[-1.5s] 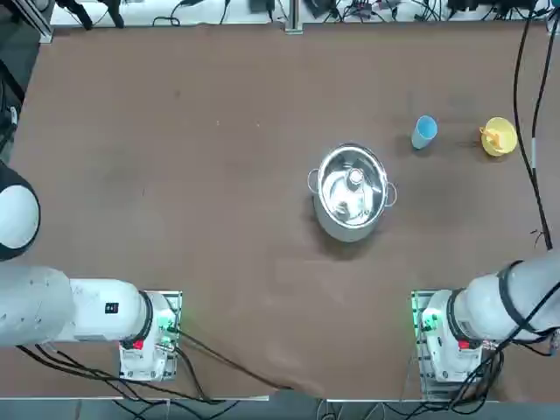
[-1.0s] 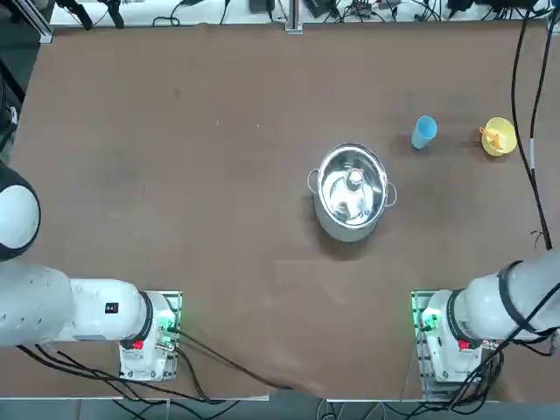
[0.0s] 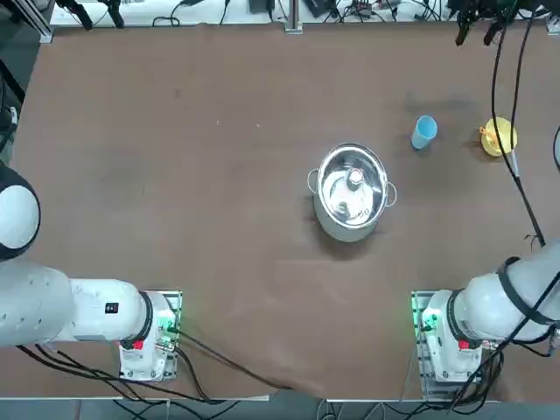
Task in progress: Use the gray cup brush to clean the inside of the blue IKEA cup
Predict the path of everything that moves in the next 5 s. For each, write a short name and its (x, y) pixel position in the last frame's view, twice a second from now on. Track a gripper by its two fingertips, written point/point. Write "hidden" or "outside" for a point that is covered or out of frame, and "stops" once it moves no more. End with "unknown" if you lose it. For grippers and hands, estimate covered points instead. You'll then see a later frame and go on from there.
right gripper: (458, 45)/(487, 45) (469, 70)/(497, 68) (480, 94)/(508, 92) (473, 112)/(499, 109) (473, 120)/(496, 115) (470, 125)/(491, 120) (471, 129)/(490, 123) (472, 131)/(490, 126) (473, 133)/(490, 128) stops

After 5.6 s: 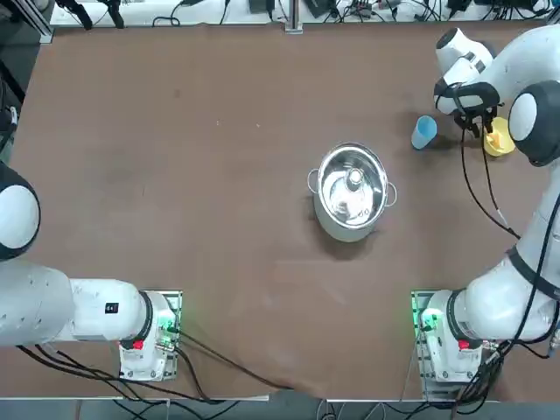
orange cup brush: (492, 137) (492, 137) (493, 135) (495, 133) (501, 120) (504, 100) (486, 87) (458, 90) (436, 95) (433, 108) (433, 118)
right gripper: (477, 137)/(490, 133) (480, 137)/(488, 133) (484, 134)/(489, 131) (488, 130)/(492, 127) (495, 114)/(500, 112) (500, 90)/(505, 88) (481, 74)/(487, 74) (459, 76)/(465, 77) (441, 80)/(447, 83) (437, 93)/(444, 95) (437, 104)/(443, 107)

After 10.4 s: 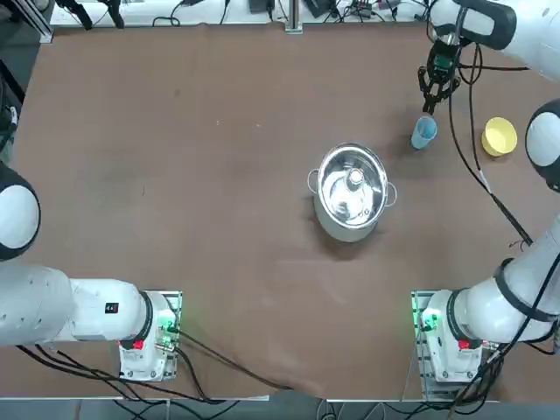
orange cup brush: (424, 126) (429, 127) (432, 125) (431, 121) (426, 120) (422, 122) (426, 125) (431, 126) (432, 123) (430, 118) (432, 107)
right gripper: (425, 112)/(431, 115) (431, 113)/(437, 115) (435, 111)/(441, 114) (434, 106)/(440, 108) (428, 105)/(434, 107) (423, 107)/(429, 109) (427, 110)/(433, 113) (434, 112)/(440, 114) (435, 109)/(441, 111) (433, 103)/(439, 106) (434, 91)/(440, 94)

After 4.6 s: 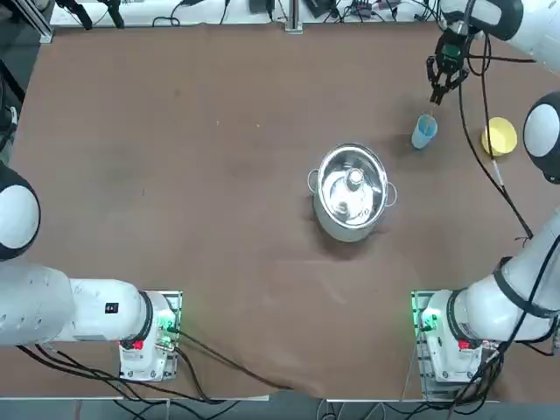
orange cup brush: (430, 117) (432, 103) (444, 102) (478, 103) (508, 107) (514, 114) (508, 123) (501, 129) (496, 132) (492, 137) (492, 137)
right gripper: (432, 102)/(438, 104) (434, 87)/(440, 90) (447, 85)/(453, 87) (481, 86)/(488, 87) (512, 92)/(519, 93) (515, 104)/(523, 104) (509, 114)/(516, 113) (502, 121)/(510, 120) (494, 124)/(507, 123) (486, 120)/(512, 115) (481, 102)/(510, 97)

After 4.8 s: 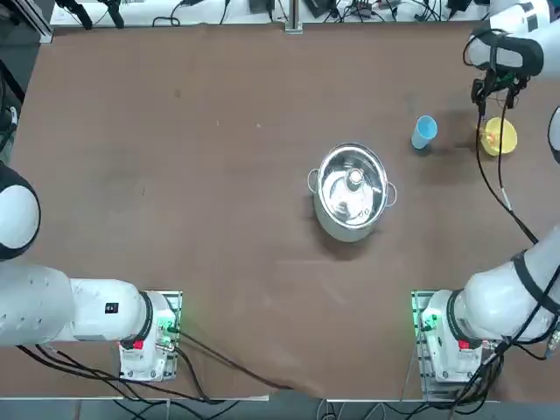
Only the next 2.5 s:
right gripper: (482, 114)/(510, 108) (480, 91)/(510, 86) (476, 48)/(506, 47) (482, 15)/(514, 18) (495, 18)/(528, 14) (494, 24)/(529, 28)

